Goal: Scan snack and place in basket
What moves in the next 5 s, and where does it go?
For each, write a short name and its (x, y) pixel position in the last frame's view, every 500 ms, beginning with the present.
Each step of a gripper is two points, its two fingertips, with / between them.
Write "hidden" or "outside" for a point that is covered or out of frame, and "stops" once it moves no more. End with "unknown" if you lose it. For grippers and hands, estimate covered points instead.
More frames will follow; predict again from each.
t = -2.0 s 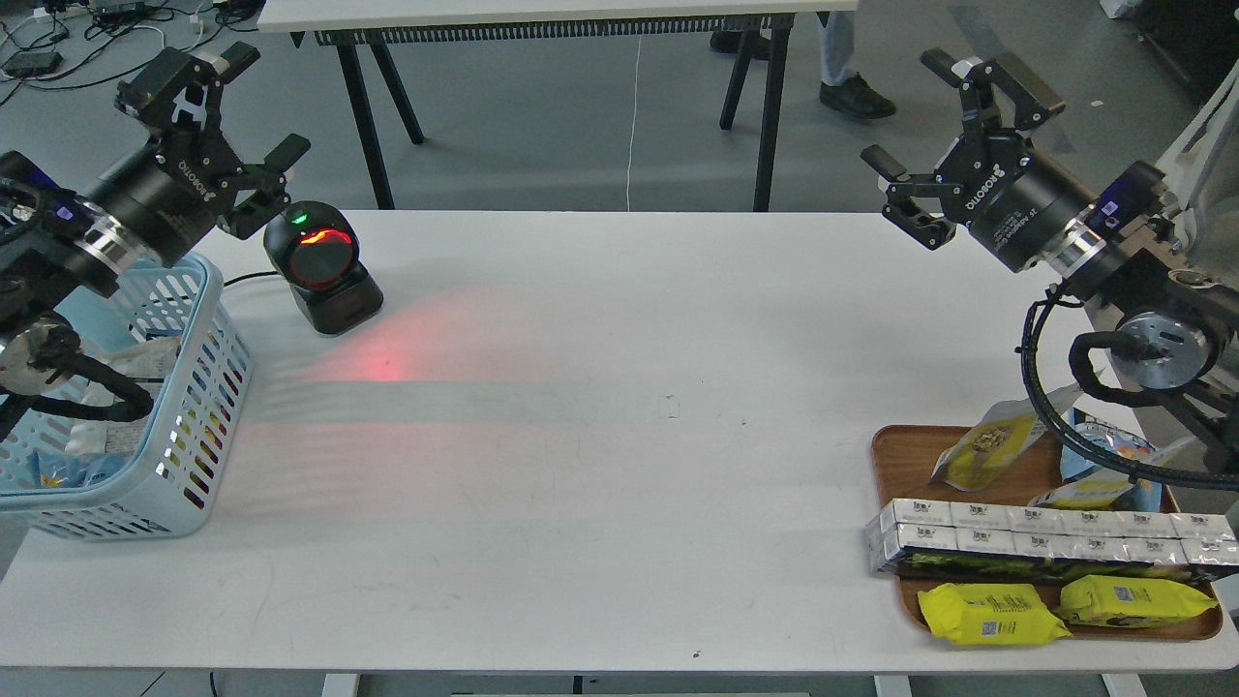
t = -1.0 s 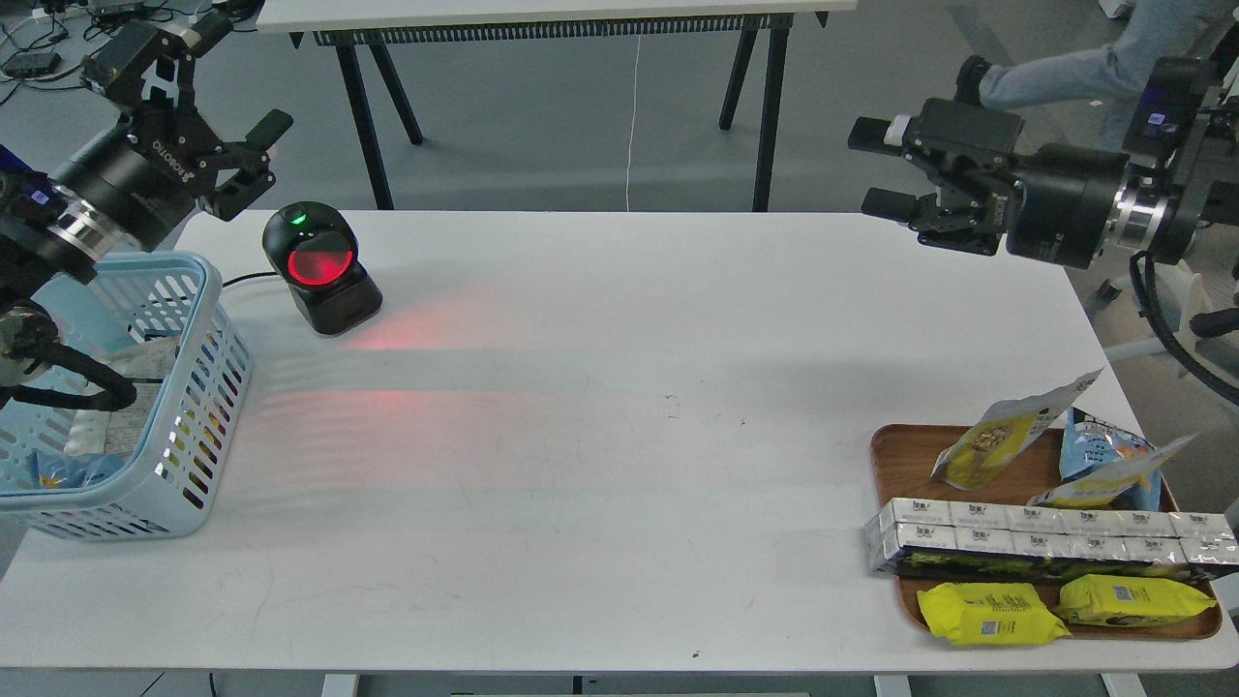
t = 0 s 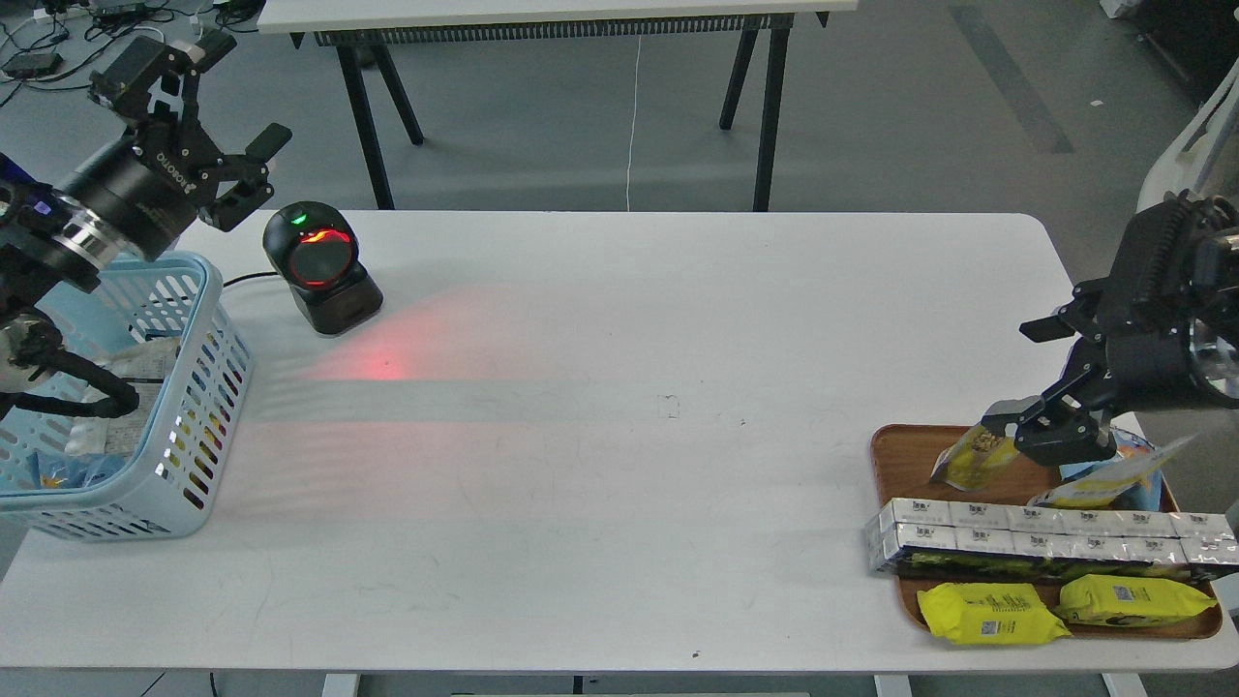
yellow and white snack pouch: (1007, 438) (1007, 438) (1007, 438) (999, 432) (982, 384) (738, 349) (578, 414) (534, 446) stops
robot's left gripper: (242, 60)/(290, 144) (244, 67)/(291, 150) (237, 78)/(282, 159) (245, 80)/(290, 161) (243, 81)/(287, 161) (237, 78)/(282, 159) (234, 76)/(279, 156) (234, 76)/(279, 156) (213, 61)/(261, 142) outside/(197, 66) outside
robot's right gripper: (994, 424)/(1030, 340) (996, 437)/(1033, 364) (993, 439)/(1023, 386) (1002, 416)/(1002, 416) (987, 377)/(987, 377) (769, 327)/(769, 327) (580, 404)/(580, 404) (531, 463)/(543, 404) (486, 407)/(522, 336) outside/(597, 61) outside

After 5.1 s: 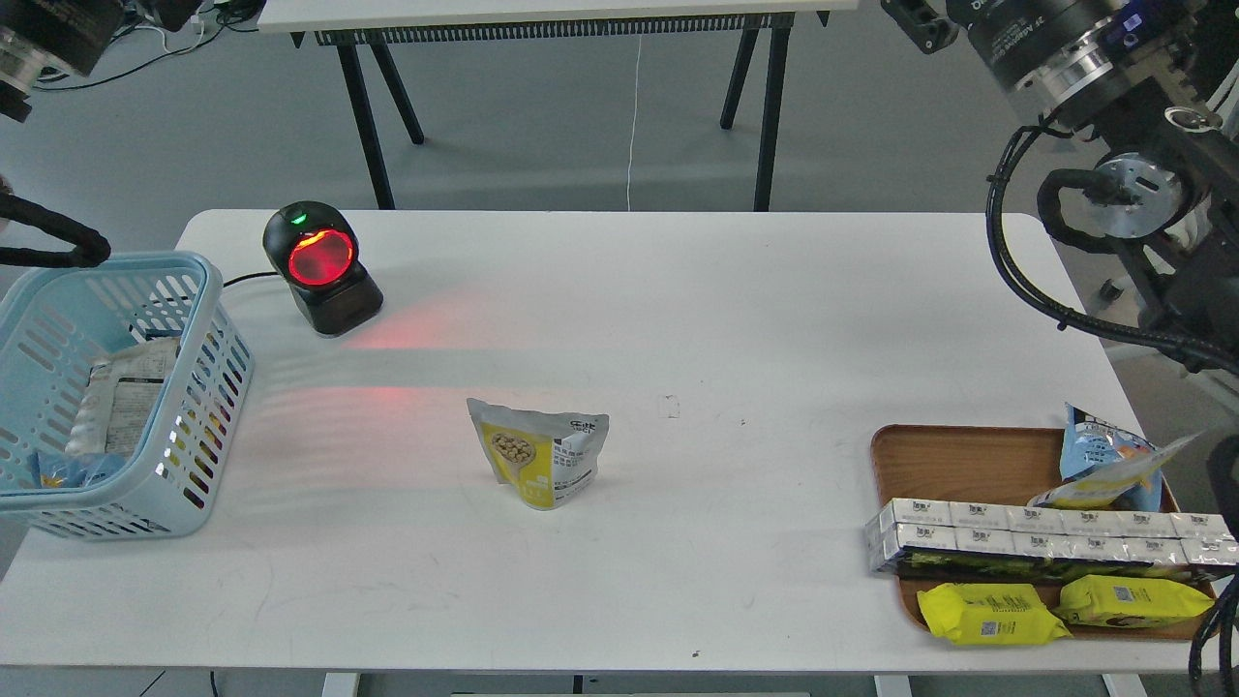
yellow and white snack pouch: (540, 449) (540, 449) (540, 449) (540, 450) (542, 454) (514, 392) (474, 326) (363, 292) (237, 210) (143, 166) (131, 247)
robot's left gripper: outside outside/(461, 33) (558, 359)/(506, 302) (533, 470)/(494, 405) (543, 449)/(539, 442) (541, 445)/(541, 445) (468, 294)/(468, 294) (360, 285)/(360, 285) (263, 215)/(263, 215) outside outside
robot's right gripper: outside outside outside/(967, 3) outside/(976, 23) outside/(974, 36) outside/(982, 44) outside/(980, 44) outside/(982, 40) outside/(973, 40) stops

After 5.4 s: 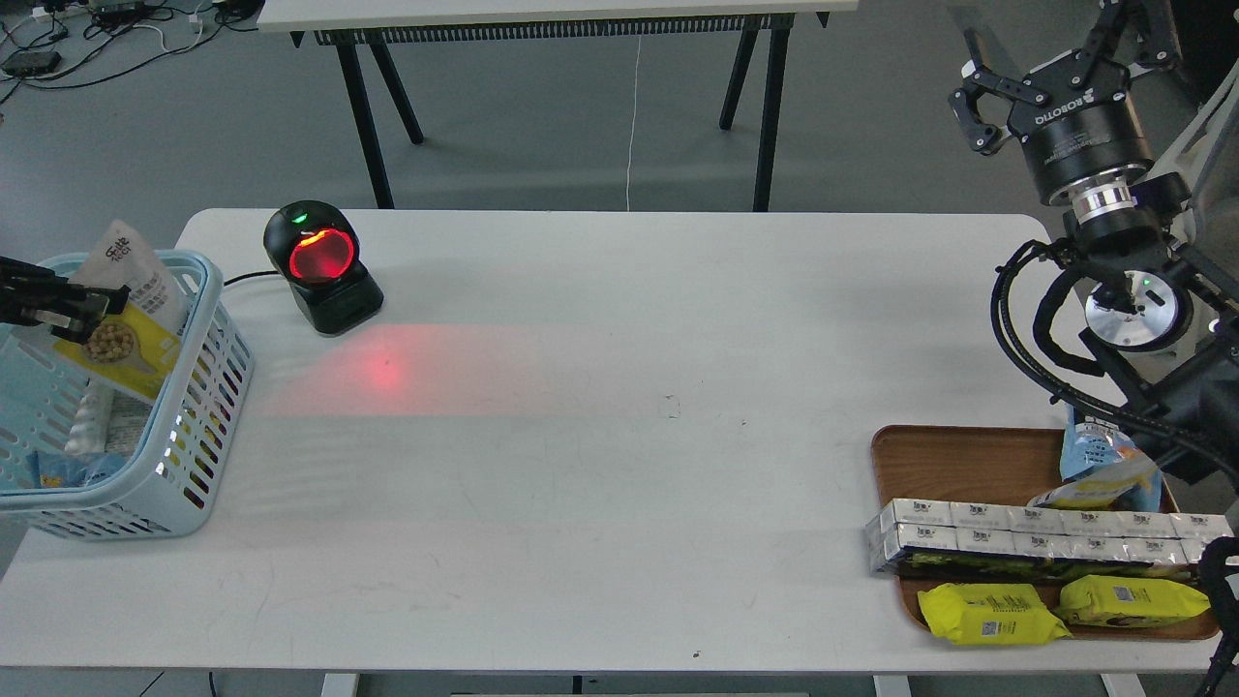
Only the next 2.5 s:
yellow and white snack pouch: (120, 316) (147, 323) (163, 325) stops
robot's left gripper: (116, 310)/(116, 310) (159, 304)/(98, 275) (301, 27)/(251, 62) outside outside/(361, 23) outside/(361, 83)
robot's right gripper: outside/(977, 31) outside/(978, 32) outside outside (1028, 15)/(932, 89) (1019, 70)/(924, 140)

